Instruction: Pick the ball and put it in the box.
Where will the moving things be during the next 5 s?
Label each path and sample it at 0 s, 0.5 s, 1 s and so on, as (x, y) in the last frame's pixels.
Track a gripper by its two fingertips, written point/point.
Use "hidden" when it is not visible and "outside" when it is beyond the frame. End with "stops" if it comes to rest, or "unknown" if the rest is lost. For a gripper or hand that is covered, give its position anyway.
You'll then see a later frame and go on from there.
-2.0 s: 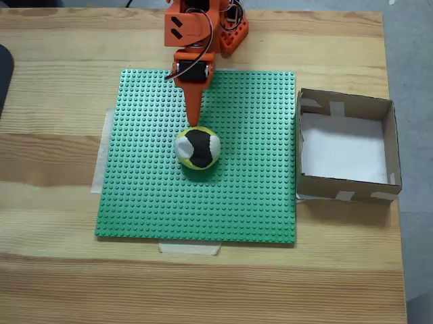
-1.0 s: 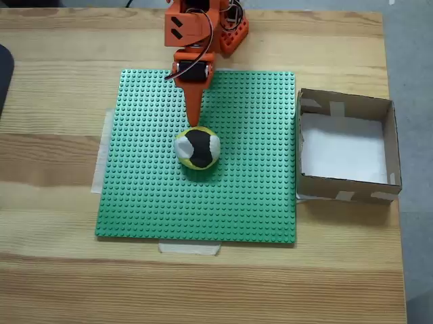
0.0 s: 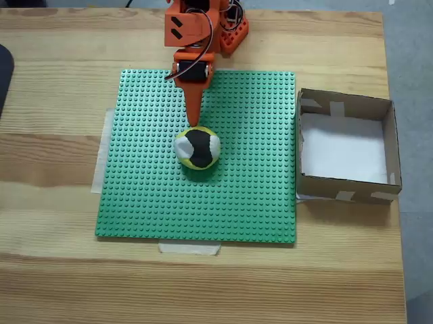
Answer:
orange gripper: (194, 126)/(194, 125) (194, 126)/(194, 125) (194, 126)/(194, 125) (194, 126)/(194, 125) (194, 126)/(194, 125) (195, 125)/(195, 124) (193, 118)/(194, 116) (189, 119)/(190, 112) (186, 133)/(188, 117) (186, 155)/(188, 124) (189, 172)/(190, 131)

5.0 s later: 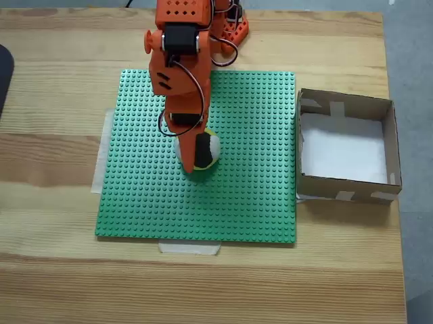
yellow, black and white ball: (198, 148) (200, 150) (200, 149) (200, 149) (203, 144) (218, 136) (287, 119) (344, 99) (350, 113) (357, 121) (353, 125)
orange gripper: (189, 172)/(190, 131) (196, 171)/(196, 133) (197, 168)/(196, 135) (197, 162)/(196, 138) (201, 153)/(200, 133) (216, 143)/(213, 128) (287, 126)/(279, 114) (346, 103)/(335, 96) (353, 119)/(342, 110) (360, 126)/(348, 117) (354, 130)/(344, 121)

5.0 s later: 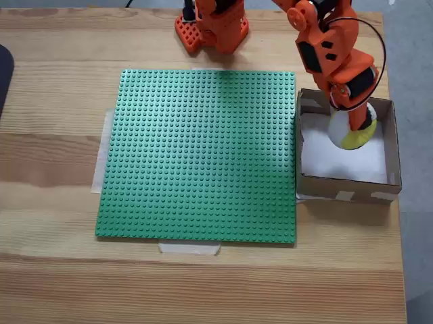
yellow, black and white ball: (353, 125) (348, 126) (348, 126) (344, 142) stops
orange gripper: (354, 130)/(344, 121) (350, 131)/(341, 122) (350, 131)/(341, 122) (362, 137)/(346, 127) (365, 131)/(348, 122) (352, 120)/(338, 113) (313, 114)/(305, 110) (274, 110)/(271, 108) (233, 111)/(232, 109) (198, 109)/(199, 108) (192, 115)/(193, 113)

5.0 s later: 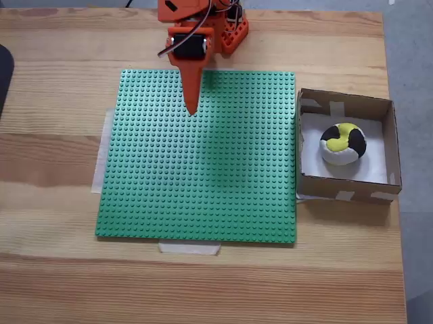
orange gripper: (192, 115)/(193, 113) (195, 122)/(196, 120) (196, 126)/(197, 124) stops

